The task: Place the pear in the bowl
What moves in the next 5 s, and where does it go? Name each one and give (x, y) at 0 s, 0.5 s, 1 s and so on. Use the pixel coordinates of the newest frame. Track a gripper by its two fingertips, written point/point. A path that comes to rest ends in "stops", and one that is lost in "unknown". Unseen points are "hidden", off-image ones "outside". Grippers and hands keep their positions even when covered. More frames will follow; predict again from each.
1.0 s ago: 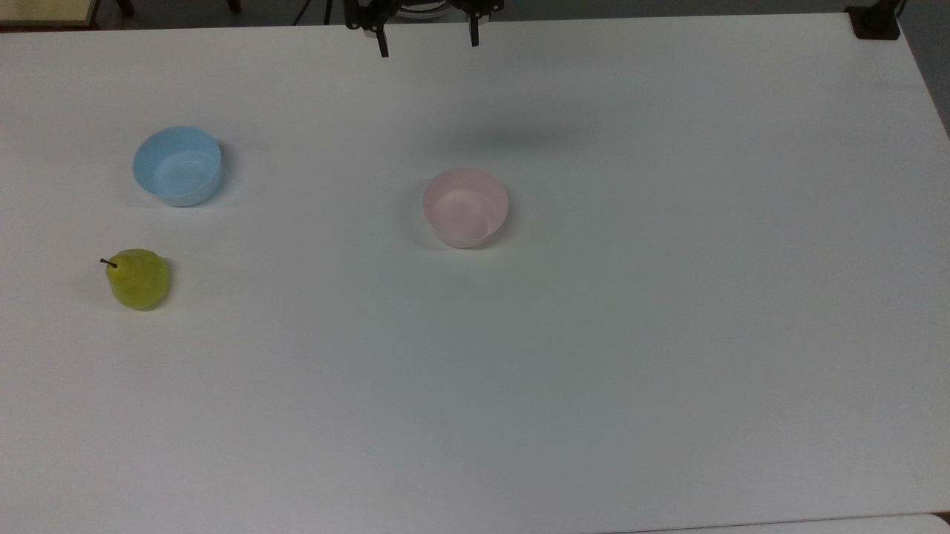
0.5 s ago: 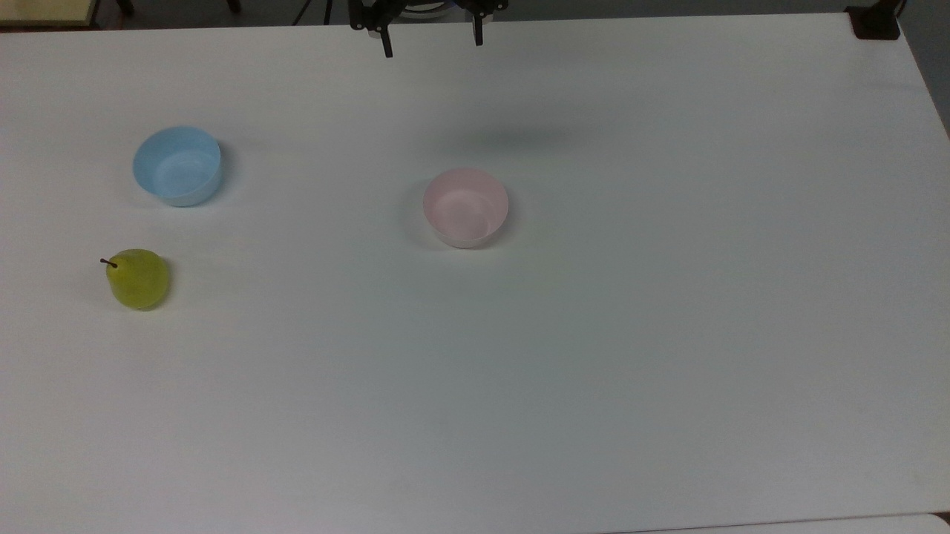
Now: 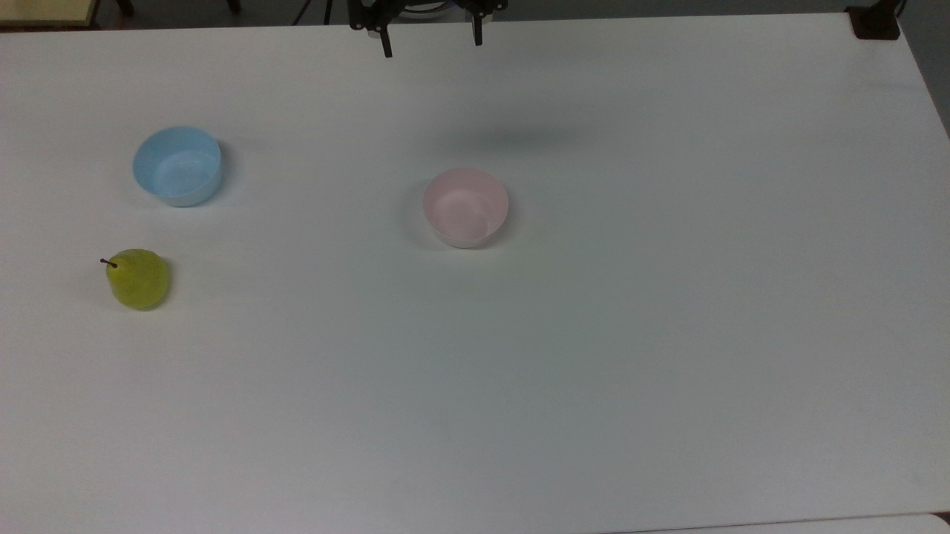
green pear: (138, 279) (138, 279) (138, 279) (138, 279) (138, 279) (138, 279) (133, 273) (139, 240) (230, 168) (354, 121) (446, 148)
gripper: (389, 51)/(471, 41) (306, 62)/(386, 43) (156, 138)/(238, 128) (88, 220)/(169, 220) (95, 265)/(170, 266) (104, 275)/(176, 274) (108, 280)/(157, 279) (101, 243)/(155, 242) (198, 158)/(255, 157) (322, 114)/(380, 114) (436, 156)/(486, 153)

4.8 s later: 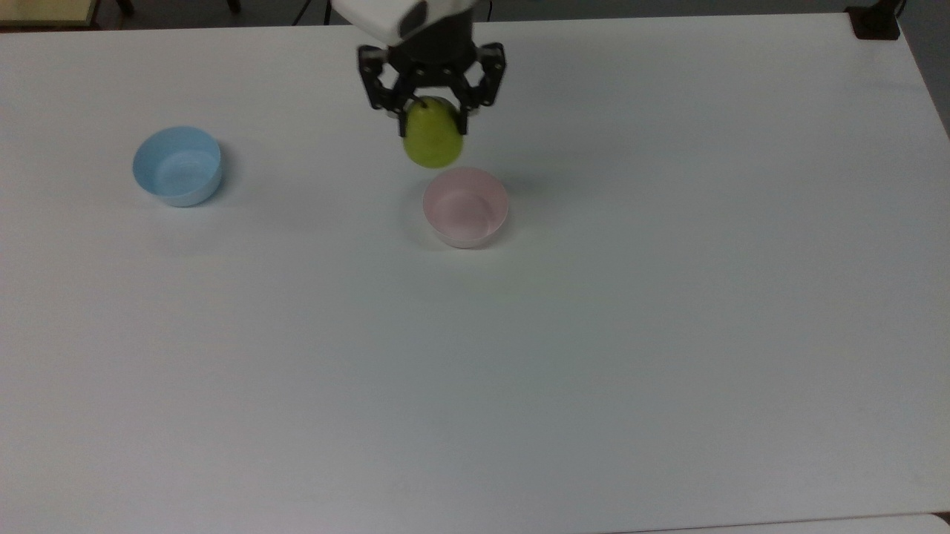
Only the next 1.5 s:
green pear: (432, 132) (471, 175) (473, 208) (472, 209)
gripper: (408, 133)/(461, 131) (449, 179)/(495, 175) (452, 211)/(495, 207) (434, 207)/(496, 205)

